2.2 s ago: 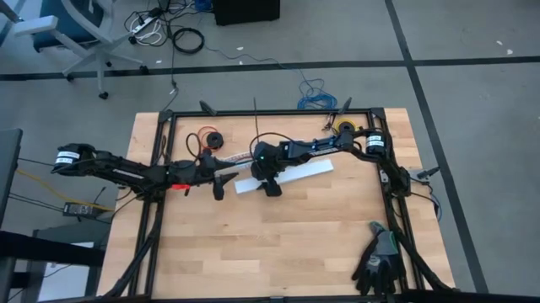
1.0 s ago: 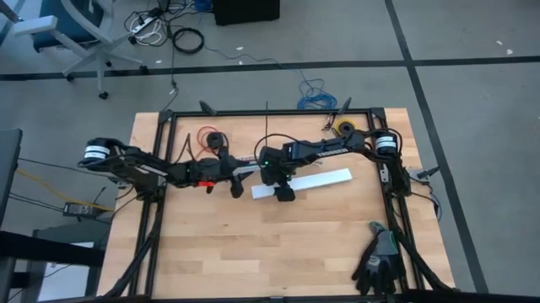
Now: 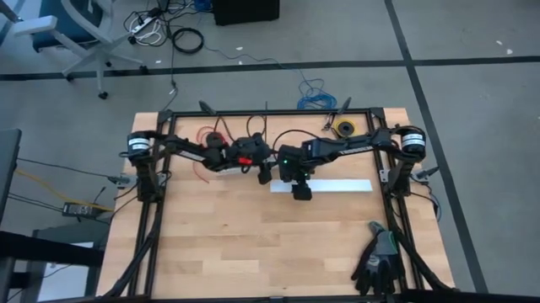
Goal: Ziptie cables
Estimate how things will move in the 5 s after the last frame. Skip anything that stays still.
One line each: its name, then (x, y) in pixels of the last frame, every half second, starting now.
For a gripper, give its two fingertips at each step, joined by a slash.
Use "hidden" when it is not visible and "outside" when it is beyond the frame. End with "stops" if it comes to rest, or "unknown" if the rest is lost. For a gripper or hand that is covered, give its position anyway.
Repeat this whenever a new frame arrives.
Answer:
white duct cover: (321, 185) (325, 188) (328, 190) (329, 190) (330, 189) (330, 187) (332, 178) (333, 172) stops
slotted wiring duct: (264, 163) (264, 163) (263, 163) (262, 163) (260, 163) (257, 163) (254, 163) stops
robot's left gripper: (278, 152)/(281, 161) (287, 146)/(290, 162) (291, 145)/(293, 161) (297, 149)/(299, 164) (290, 157)/(291, 170) (280, 159)/(280, 171) (276, 162)/(276, 174) (270, 165)/(269, 176) (276, 162)/(275, 174) (277, 163)/(277, 176) (293, 158)/(291, 174)
robot's right gripper: (292, 192)/(291, 181) (299, 193)/(299, 182) (299, 193)/(300, 182) (298, 192)/(299, 181) (298, 192)/(299, 181) (299, 190)/(300, 180) (304, 176)/(306, 164) (305, 172)/(306, 161) stops

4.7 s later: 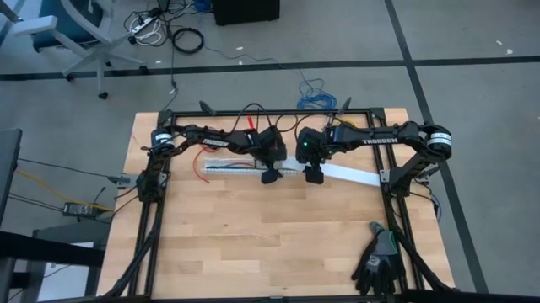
white duct cover: (332, 172) (332, 172) (331, 173) (329, 174) (324, 172) (322, 169) stops
robot's left gripper: (283, 162)/(282, 176) (296, 159)/(295, 175) (297, 161)/(296, 176) (293, 164)/(292, 177) (286, 164)/(285, 176) (285, 162)/(285, 175) (287, 159)/(288, 173) (288, 158)/(288, 175) (278, 148)/(279, 166) (266, 147)/(269, 164) (265, 144)/(269, 161)
robot's right gripper: (307, 172)/(307, 161) (308, 171)/(308, 160) (315, 171)/(315, 160) (313, 167)/(313, 157) (308, 165)/(308, 155) (304, 163)/(305, 153) (303, 163)/(304, 152) (305, 163)/(306, 152) (317, 167)/(318, 157) (313, 163)/(315, 153) (307, 168)/(309, 155)

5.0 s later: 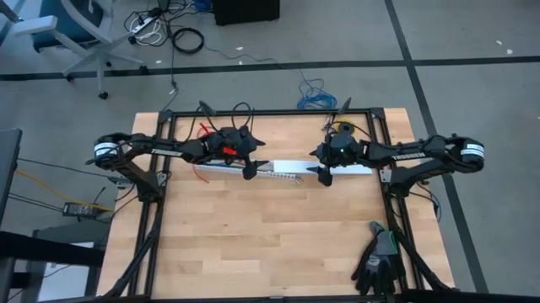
white duct cover: (323, 167) (323, 167) (323, 168) (323, 168) (323, 168) (327, 164) (332, 162) (335, 162) (337, 166) (335, 169) (332, 172)
robot's left gripper: (265, 144)/(269, 161) (264, 143)/(269, 160) (264, 143)/(269, 160) (264, 142)/(269, 159) (265, 143)/(269, 160) (267, 147)/(270, 164) (282, 154)/(283, 170) (289, 161)/(286, 177) (288, 163)/(286, 178) (284, 163)/(283, 174) (278, 162)/(276, 173)
robot's right gripper: (307, 168)/(309, 155) (304, 175)/(305, 160) (299, 175)/(299, 160) (299, 173)/(299, 162) (299, 173)/(299, 162) (301, 167)/(302, 155) (308, 160)/(310, 148) (310, 160)/(313, 149) (312, 165)/(315, 154) (309, 172)/(311, 162) (306, 173)/(308, 163)

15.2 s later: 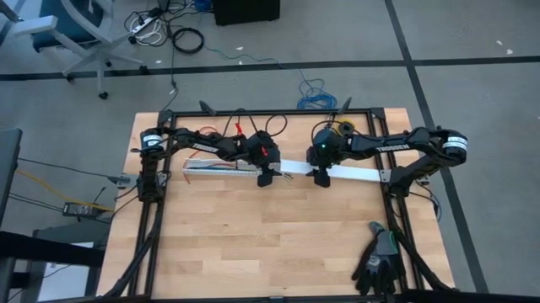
robot's right gripper: (306, 174)/(307, 163) (306, 175)/(306, 164) (306, 175)/(306, 163) (301, 173)/(301, 161) (297, 174)/(299, 159) (295, 178)/(296, 163) (294, 177)/(295, 162) (294, 175)/(296, 164) stops

